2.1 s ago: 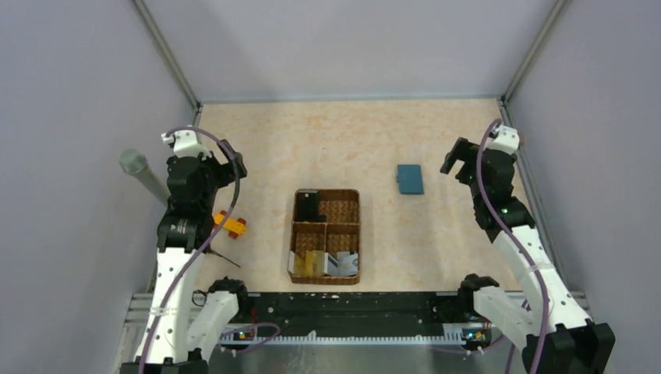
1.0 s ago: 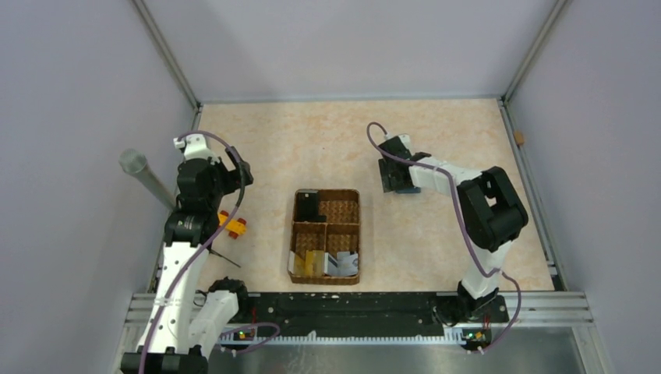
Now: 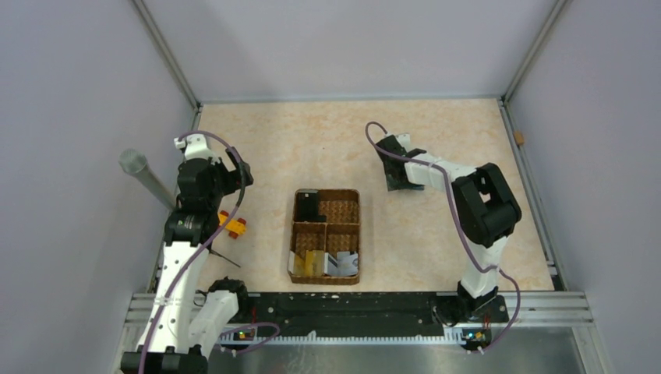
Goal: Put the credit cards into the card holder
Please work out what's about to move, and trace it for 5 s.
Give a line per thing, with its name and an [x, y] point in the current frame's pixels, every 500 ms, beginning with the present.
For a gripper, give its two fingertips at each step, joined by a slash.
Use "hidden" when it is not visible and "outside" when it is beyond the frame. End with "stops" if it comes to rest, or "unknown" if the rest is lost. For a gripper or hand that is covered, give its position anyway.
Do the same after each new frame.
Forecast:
blue card holder: [409, 177] [404, 167] [395, 154] [375, 157] [350, 165] [332, 170] [327, 175] [324, 195] [329, 204] [329, 210] [328, 216]
robot's left gripper: [216, 176]/[246, 165] [216, 176]/[246, 165] [216, 175]/[246, 165] [269, 165]/[289, 165] [314, 161]/[319, 173] [328, 168]/[327, 171] [320, 166]/[320, 166] [323, 194]/[323, 194] [327, 202]/[327, 202] [328, 207]/[328, 207] [327, 213]/[327, 213]
robot's right gripper: [400, 187]/[418, 184] [411, 178]/[415, 177] [405, 169]/[405, 169] [366, 161]/[366, 161] [357, 172]/[357, 172] [355, 180]/[355, 180] [351, 175]/[362, 164] [345, 195]/[348, 178] [337, 211]/[338, 200] [337, 215]/[337, 203] [336, 221]/[335, 214]

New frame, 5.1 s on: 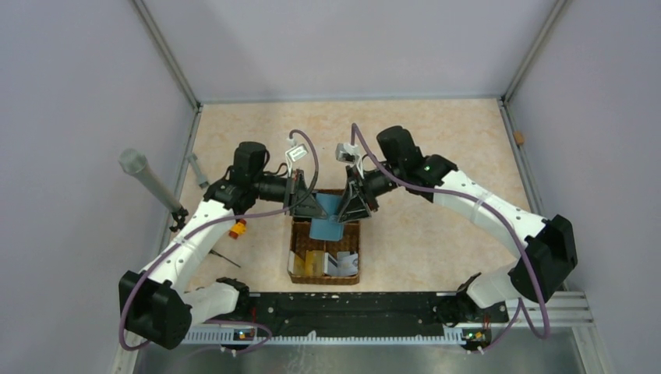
blue card holder: [327, 217] [328, 221] [324, 211] [318, 195] [316, 185] [343, 181] [369, 178] [368, 178] [365, 179] [366, 184] [360, 185]
robot's left gripper: [327, 214]/[327, 214] [326, 217]/[326, 217] [323, 210]/[323, 210] [311, 187]/[312, 187] [312, 183]/[313, 183] [327, 183]/[327, 183] [355, 178]/[365, 181] [352, 185]/[361, 195] [353, 191]/[357, 200] [349, 188]/[353, 195] [326, 178]/[333, 181]
robot's right gripper: [336, 222]/[335, 216] [332, 224]/[332, 224] [332, 231]/[332, 231] [333, 194]/[346, 174] [315, 191]/[332, 181] [348, 183]/[348, 183] [385, 185]/[386, 185] [378, 188]/[378, 188] [374, 184]/[374, 184] [369, 185]/[369, 185] [365, 184]/[365, 184]

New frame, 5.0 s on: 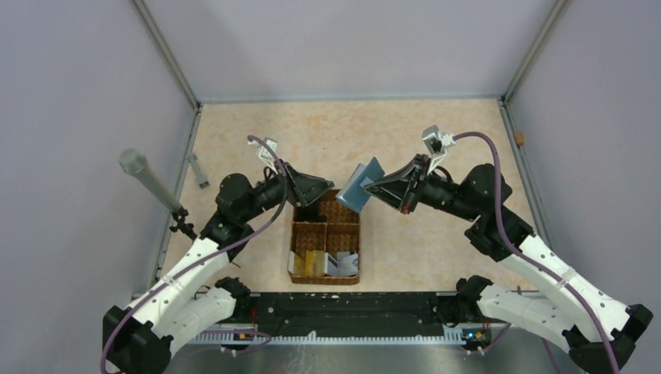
blue card holder: [359, 185] [359, 186] [357, 188] [355, 189] [357, 191] [353, 187] [345, 179] [346, 178] [347, 180] [344, 179] [335, 176]
robot's left gripper: [326, 179]/[332, 182] [331, 191]/[335, 190] [337, 194]/[338, 194] [342, 195]/[341, 195] [350, 198]/[348, 197] [336, 190]/[336, 190] [331, 183]/[331, 183] [336, 184]/[336, 184] [336, 185]/[336, 185] [329, 183]/[329, 183] [318, 181]/[318, 181]
robot's right gripper: [365, 184]/[365, 184] [364, 184]/[364, 184] [362, 187]/[362, 187] [362, 188]/[362, 187] [361, 188]/[361, 188] [373, 183]/[384, 175] [352, 186]/[371, 179] [342, 180]/[363, 180] [340, 176]/[358, 177] [353, 180]/[370, 181] [381, 170]/[401, 175]

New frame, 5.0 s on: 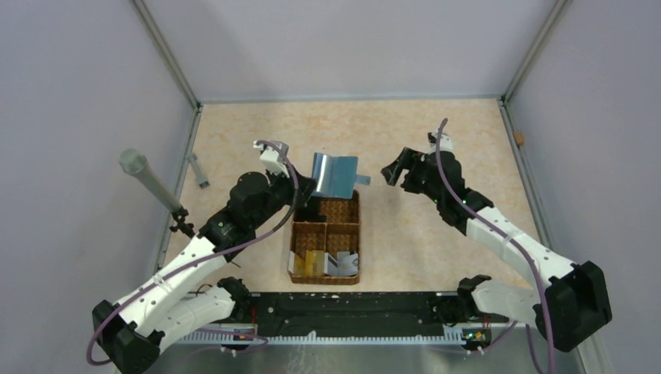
blue card holder: [335, 176] [336, 182] [338, 184] [339, 188] [338, 192] [333, 192] [327, 192] [326, 191] [322, 186] [317, 181] [315, 179]
robot's left gripper: [317, 180]/[317, 180] [321, 186]/[321, 186] [326, 187]/[326, 187] [326, 188]/[326, 188] [322, 183]/[330, 186] [318, 186]/[319, 186] [316, 186]/[317, 186] [315, 185]/[316, 185] [308, 178]/[309, 178] [313, 175]/[314, 175] [318, 176]/[318, 176]
robot's right gripper: [383, 170]/[403, 175] [360, 160]/[377, 156] [332, 174]/[348, 173] [342, 175]/[342, 175] [341, 180]/[341, 180] [355, 178]/[370, 173] [333, 169]/[340, 166] [317, 181]/[326, 181] [331, 182]/[338, 183] [334, 181]/[334, 181] [322, 182]/[322, 182]

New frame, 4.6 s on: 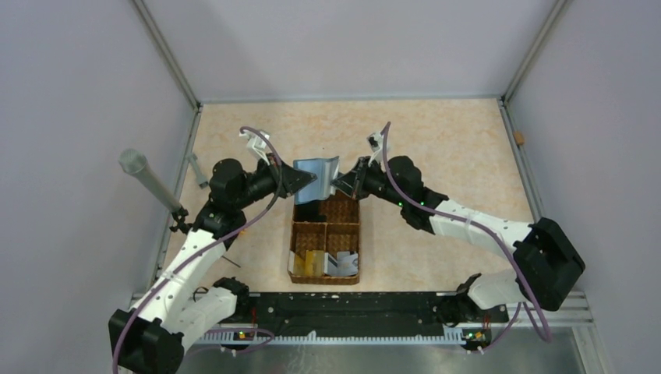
blue card holder: [316, 180] [315, 179] [307, 174] [283, 167] [279, 169] stops
robot's left gripper: [315, 175]/[315, 175] [319, 176]/[319, 176] [312, 171]/[312, 171] [273, 164]/[274, 164] [267, 166]/[268, 166] stops
robot's right gripper: [333, 181]/[333, 181] [319, 182]/[319, 182] [323, 182]/[324, 181] [353, 201]/[373, 198] [333, 228]/[346, 221] [323, 244]/[330, 242] [320, 253]/[325, 253] [320, 259]/[325, 259] [320, 260]/[324, 259] [318, 260]/[320, 260] [317, 263]/[319, 263]

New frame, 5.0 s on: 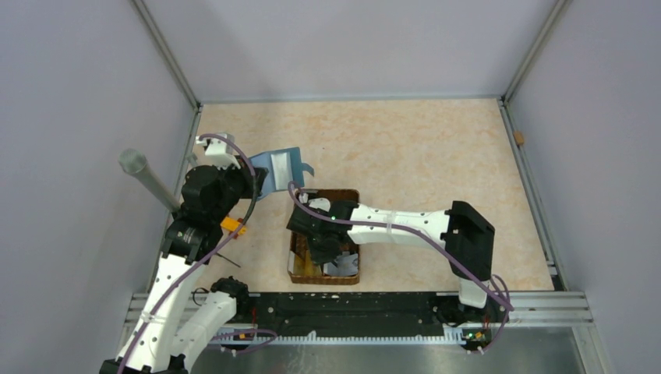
blue card holder: [277, 172] [282, 174] [293, 182] [314, 200] [322, 211] [325, 214] [327, 215] stops
yellow credit card: [315, 262] [330, 243] [340, 228] [340, 219] [340, 208] [343, 206] [341, 207] [339, 209] stops
robot's left gripper: [264, 169]/[265, 169] [264, 171]/[265, 171] [287, 175]/[287, 176] [309, 192]/[309, 192] [316, 204]/[317, 204] [316, 204]/[316, 204] [317, 207]/[317, 207] [319, 208]/[319, 209] [320, 209]/[320, 210] [322, 210]/[322, 210] [322, 204]/[323, 205]
robot's right gripper: [317, 263]/[319, 263] [318, 247]/[318, 247] [354, 215]/[354, 215] [346, 218]/[346, 218] [346, 194]/[346, 194] [351, 197]/[351, 197] [351, 197]/[351, 197] [349, 199]/[349, 199] [344, 200]/[344, 200] [340, 199]/[340, 199] [339, 193]/[340, 191]

